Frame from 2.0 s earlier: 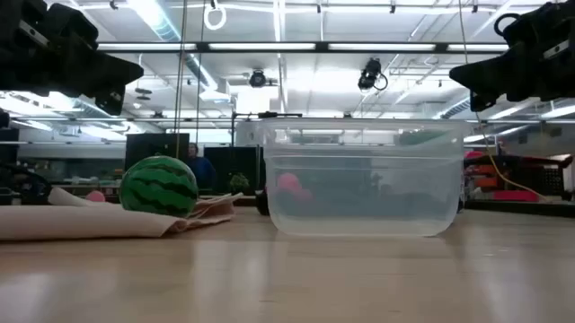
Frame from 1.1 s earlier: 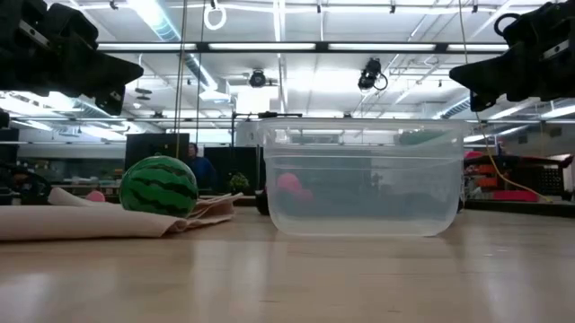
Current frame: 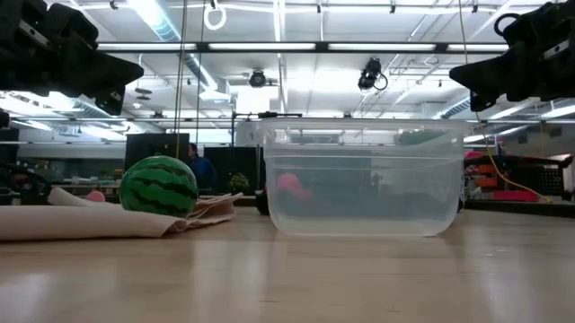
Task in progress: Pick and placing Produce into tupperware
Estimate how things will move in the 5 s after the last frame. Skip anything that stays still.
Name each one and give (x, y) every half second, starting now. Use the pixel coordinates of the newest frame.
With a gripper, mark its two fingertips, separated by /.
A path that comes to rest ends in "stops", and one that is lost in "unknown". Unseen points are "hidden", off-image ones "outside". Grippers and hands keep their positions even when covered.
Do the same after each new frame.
robot's left gripper: (143, 73)/(140, 70) (143, 73)/(140, 70) (143, 73)/(141, 71) (143, 73)/(140, 70) (143, 73)/(141, 71) (143, 71)/(142, 70) (146, 50)/(145, 49) (154, 43)/(153, 40) stops
robot's right gripper: (450, 76)/(447, 78) (450, 76)/(447, 78) (450, 76)/(447, 78) (450, 76)/(447, 78) (450, 76)/(447, 77) (450, 44)/(448, 48) (440, 55)/(439, 58) outside (318, 6)/(319, 8) outside (253, 57)/(253, 59)

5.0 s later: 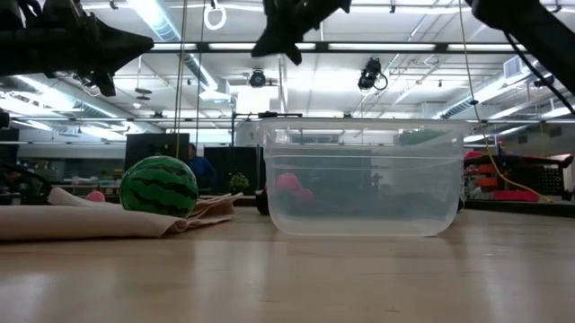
red toy apple: (289, 188) (289, 188) (289, 188) (289, 188) (289, 188) (290, 188) (291, 188) (293, 188) (300, 141) (321, 73) (343, 91)
robot's right gripper: (253, 57)/(253, 59) (259, 113)/(257, 115) (285, 144)/(280, 147) (293, 172)/(285, 172) (277, 169)/(272, 170) (294, 192)/(287, 192) (290, 191)/(285, 191) (289, 190)/(285, 190) (295, 148)/(289, 151) (318, 44)/(311, 69) (353, 76)/(345, 100)

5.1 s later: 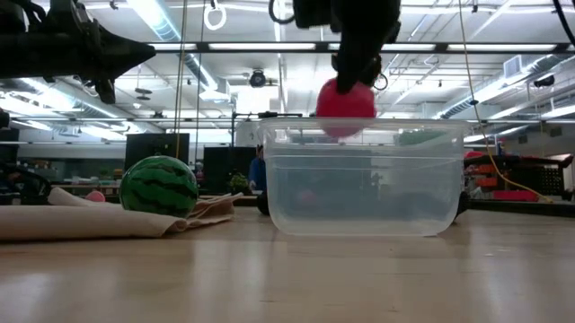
red toy apple: (346, 107) (322, 115) (353, 134) (361, 138) (369, 147) (377, 163) (382, 179) (385, 193) (394, 196) stops
robot's right gripper: (342, 95)/(342, 116) (313, 106)/(326, 122) (345, 129)/(355, 135) (344, 129)/(354, 135) (364, 137)/(372, 143) (373, 166)/(382, 169) (373, 165)/(382, 170) (374, 164)/(384, 170) (364, 123)/(373, 137) (301, 91)/(314, 106) (328, 135)/(327, 143)

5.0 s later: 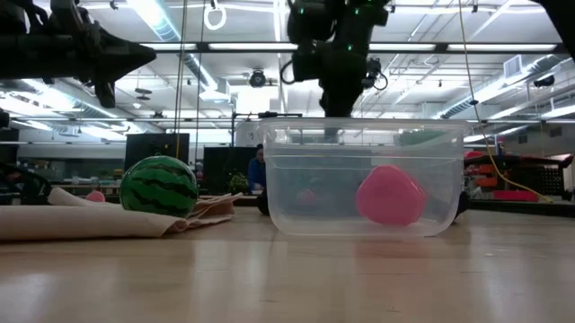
red cherry with stem: (307, 196) (307, 196) (307, 196) (307, 196) (307, 196) (307, 196) (307, 196) (317, 181) (340, 144) (364, 106) (387, 91)
robot's left gripper: (156, 57)/(156, 54) (158, 64)/(158, 62) (158, 65)/(158, 62) stops
robot's right gripper: (328, 135)/(327, 143) (328, 171)/(323, 178) (324, 181)/(320, 188) (323, 181)/(318, 188) (324, 195)/(320, 200) (322, 197)/(321, 199) (319, 197)/(318, 198) (321, 198)/(321, 198) (316, 166)/(316, 166) (358, 99)/(358, 99) (405, 97)/(405, 97)

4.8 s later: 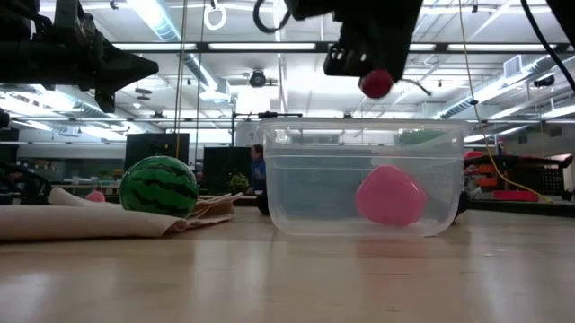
red cherry with stem: (378, 83) (400, 101) (414, 127) (394, 183) (377, 216) (361, 216) (352, 216) stops
robot's right gripper: (394, 82)/(394, 82) (433, 104)/(433, 105) (431, 105)/(431, 105) (436, 104)/(435, 106) (422, 115)/(417, 122) (285, 128)/(285, 133) (313, 175)/(310, 179) (309, 194)/(306, 192) (302, 193)/(301, 191) (311, 200)/(310, 199) (308, 199)/(308, 199)

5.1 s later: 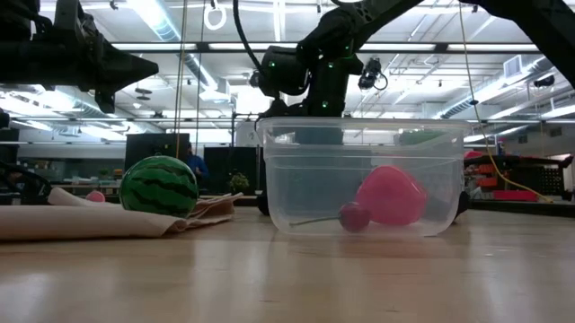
red cherry with stem: (352, 216) (352, 216) (352, 216) (352, 216) (352, 216) (352, 216) (352, 216) (352, 216) (364, 216) (371, 216) (371, 216)
dark round berry: hidden hidden hidden (282, 120) (284, 83) (317, 116) (339, 134) (342, 132) (316, 179) (305, 211) (313, 212)
robot's left gripper: (158, 69)/(158, 68) (158, 70)/(158, 68) (158, 69)/(158, 68) (158, 70)/(158, 69) (158, 70)/(158, 69) (158, 70)/(158, 69) (158, 71)/(158, 69) (158, 71)/(158, 69) (158, 70)/(158, 69) (158, 70)/(158, 69) (155, 43)/(154, 41)
robot's right gripper: (307, 199)/(307, 198) (307, 199)/(307, 199) (312, 190)/(312, 190) (284, 111)/(284, 116) (289, 66)/(289, 77) (343, 123)/(340, 130) (350, 126)/(347, 135) (353, 123)/(349, 133) (370, 121)/(363, 136) (350, 117)/(345, 128) (309, 108)/(309, 109)

